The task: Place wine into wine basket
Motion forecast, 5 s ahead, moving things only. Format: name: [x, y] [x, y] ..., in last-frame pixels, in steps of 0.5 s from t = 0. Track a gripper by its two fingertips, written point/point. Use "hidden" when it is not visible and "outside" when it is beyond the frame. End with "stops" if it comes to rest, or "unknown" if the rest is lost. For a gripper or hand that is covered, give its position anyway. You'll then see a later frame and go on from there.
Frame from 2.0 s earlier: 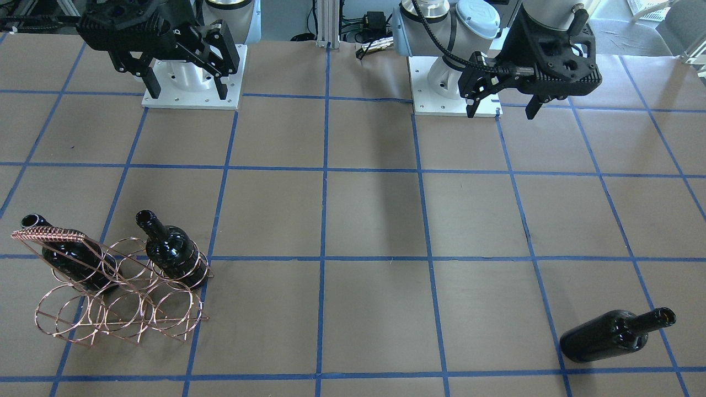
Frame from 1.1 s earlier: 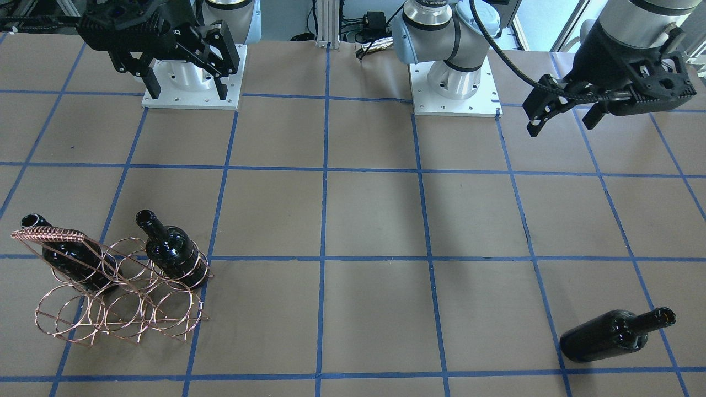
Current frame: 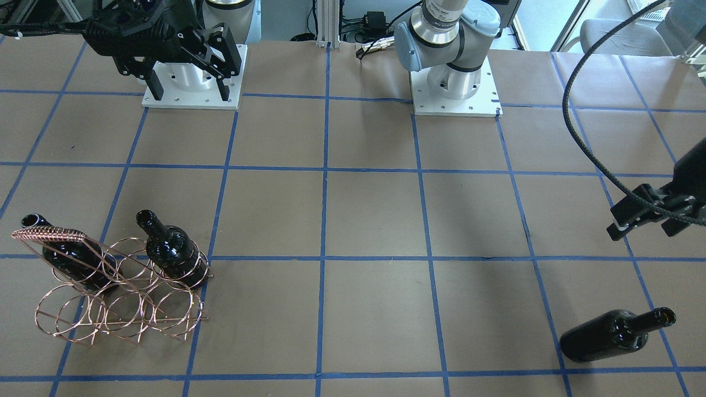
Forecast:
dark wine bottle: [613, 335] [613, 335] [613, 335] [613, 335] [613, 335] [608, 334] [586, 328] [536, 315] [433, 284] [379, 249] [350, 229]
robot's left gripper: [663, 230]/[612, 234] [680, 288]/[630, 291] [683, 318]/[634, 321] [671, 325]/[628, 327] [657, 325]/[632, 326] [649, 322]/[632, 323] [649, 318]/[632, 319] [577, 302]/[559, 303] [451, 265]/[433, 265] [378, 226]/[361, 225] [364, 209]/[347, 208]

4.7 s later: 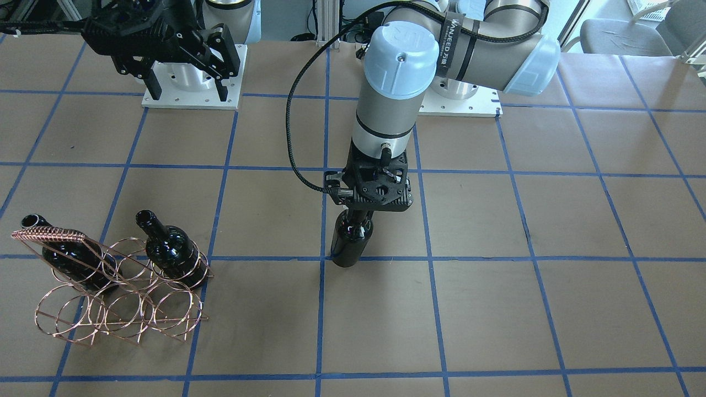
dark wine bottle: [352, 232] [349, 226] [346, 224] [344, 223] [344, 223] [344, 223] [344, 223] [344, 223] [340, 221] [318, 212] [297, 202]
robot's left gripper: [366, 214]/[350, 213] [363, 207]/[346, 207] [367, 205]/[340, 203] [395, 187]/[340, 183] [519, 182]/[464, 186] [578, 176]/[532, 187] [581, 158]/[531, 164] [582, 140]/[531, 145] [585, 134]/[534, 140] [581, 129]/[529, 135] [557, 132]/[505, 135]
robot's right gripper: [222, 101]/[160, 99] [222, 101]/[160, 99] [222, 101]/[161, 99] [222, 107]/[159, 105] [246, 140]/[183, 136] [331, 176]/[274, 171] [365, 192]/[315, 187] [366, 199]/[322, 195] [362, 200]/[323, 197] [354, 204]/[338, 203] [340, 194]/[323, 193]

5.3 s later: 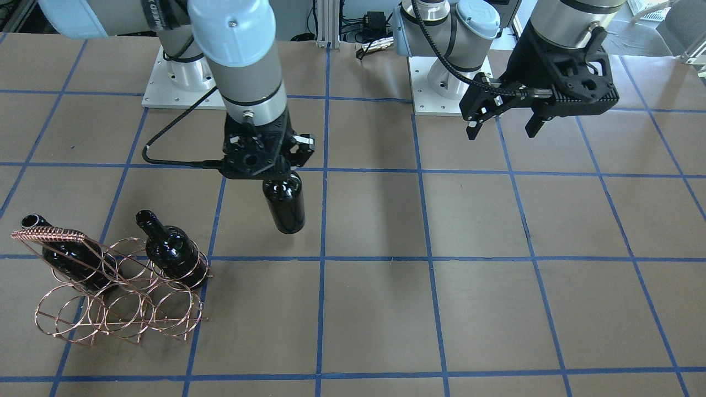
dark wine bottle: [284, 196] [200, 184] [120, 173] [110, 203] [101, 233] [106, 243] [114, 250] [122, 256] stops
robot's left gripper: [528, 133]/[474, 135] [506, 131]/[451, 132] [503, 128]/[449, 129] [504, 128]/[450, 128] [505, 127]/[451, 128] [506, 127]/[452, 127] [506, 127]/[451, 128] [506, 127]/[451, 128] [506, 127]/[451, 128] [515, 128]/[459, 130] [515, 128]/[459, 131]
robot's right gripper: [291, 176]/[274, 175] [191, 148]/[173, 150] [109, 145]/[89, 147] [75, 165]/[53, 167] [67, 205]/[44, 207] [73, 223]/[50, 225] [97, 246]/[77, 248] [114, 250]/[86, 254] [118, 189]/[52, 197] [124, 120]/[55, 125] [192, 119]/[127, 120]

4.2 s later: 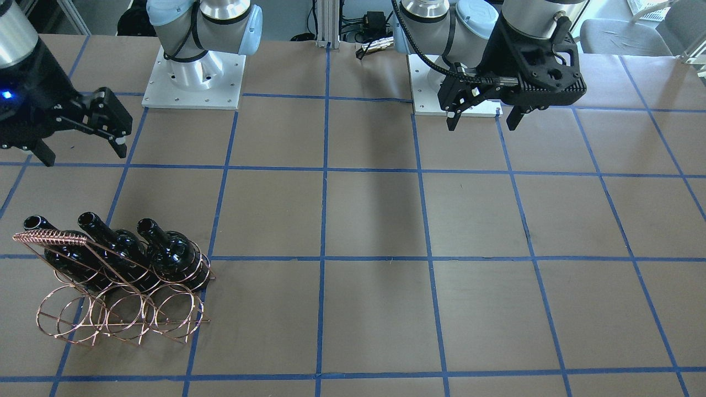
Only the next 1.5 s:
robot's right gripper: [120, 155]/[53, 162] [136, 115]/[68, 118] [203, 121]/[140, 122] [206, 129]/[144, 131]

